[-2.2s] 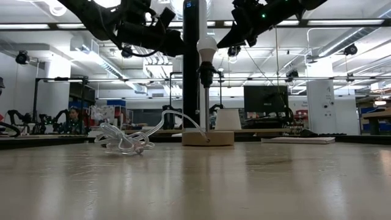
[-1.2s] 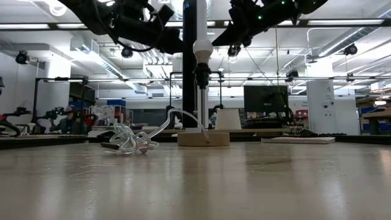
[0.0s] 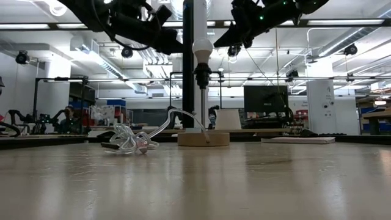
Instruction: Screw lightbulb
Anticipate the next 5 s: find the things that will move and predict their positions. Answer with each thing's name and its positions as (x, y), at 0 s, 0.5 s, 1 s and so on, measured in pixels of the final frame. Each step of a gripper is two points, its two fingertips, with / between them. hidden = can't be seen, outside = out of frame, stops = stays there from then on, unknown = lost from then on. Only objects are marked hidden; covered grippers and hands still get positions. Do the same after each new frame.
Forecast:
robot's left gripper: (189, 50)/(189, 50) (195, 50)/(195, 50) (190, 52)/(190, 52) (193, 52)/(193, 52) (194, 49)/(194, 49) (192, 48)/(192, 48) (197, 45)/(197, 45) (193, 43)/(193, 43) (197, 43)/(197, 43) (192, 41)/(192, 41) (196, 49)/(196, 49)

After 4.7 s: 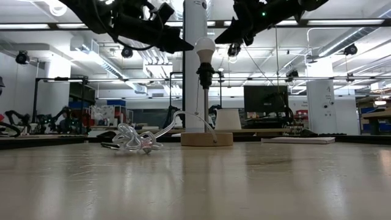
bundled clear power cord: (139, 138) (144, 138) (146, 138) stops

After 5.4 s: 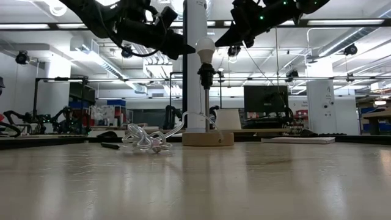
robot's left gripper: (197, 50)/(197, 50) (197, 46)/(197, 46) (195, 46)/(195, 46) (198, 46)/(198, 46) (192, 48)/(192, 48) (197, 47)/(197, 47) (198, 44)/(198, 44) (194, 49)/(194, 49) (197, 59)/(197, 59) (200, 55)/(200, 55) (202, 52)/(202, 52)
robot's right gripper: (216, 44)/(216, 45) (218, 49)/(218, 49) (216, 42)/(216, 42) (219, 48)/(219, 48) (216, 44)/(216, 44) (216, 46)/(216, 46) (217, 47)/(217, 48) (227, 57)/(227, 57) (218, 58)/(219, 58) (208, 59)/(212, 61) (205, 54)/(208, 56)

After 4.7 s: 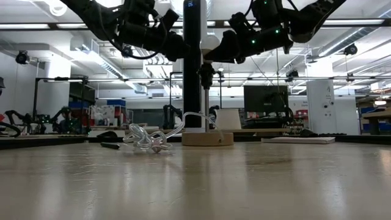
white light bulb: (210, 50) (207, 45) (228, 45) (258, 86) (288, 126) (289, 134) (286, 133) stops
robot's left gripper: (201, 53)/(201, 53) (198, 52)/(198, 52) (176, 62)/(176, 62) (178, 61)/(178, 61) (179, 61)/(179, 61) (179, 60)/(179, 60) (176, 53)/(176, 53) outside outside outside (81, 37)/(81, 37)
robot's right gripper: (205, 58)/(210, 59) (205, 52)/(208, 54) (221, 47)/(223, 49) (259, 87)/(261, 89) (295, 131)/(295, 131) (298, 141)/(298, 140) (293, 123)/(293, 125) (272, 68)/(271, 72) (298, 29)/(293, 34) (291, 14)/(289, 17) (298, 18)/(296, 20)

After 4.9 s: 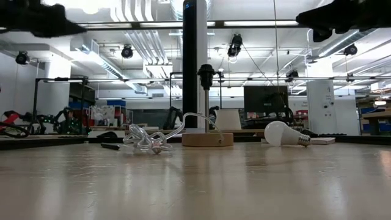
robot's left gripper: (86, 26)/(86, 26) (63, 42)/(63, 42) (53, 49)/(53, 49) (68, 50)/(68, 50) (64, 46)/(64, 46) (73, 49)/(73, 49) (59, 59)/(59, 59) (63, 65)/(63, 65) (64, 73)/(64, 73) (57, 73)/(57, 73) (58, 74)/(58, 74)
robot's right gripper: (298, 18)/(296, 19) (298, 19)/(295, 21) (297, 23)/(295, 25) (297, 25)/(294, 27) stops

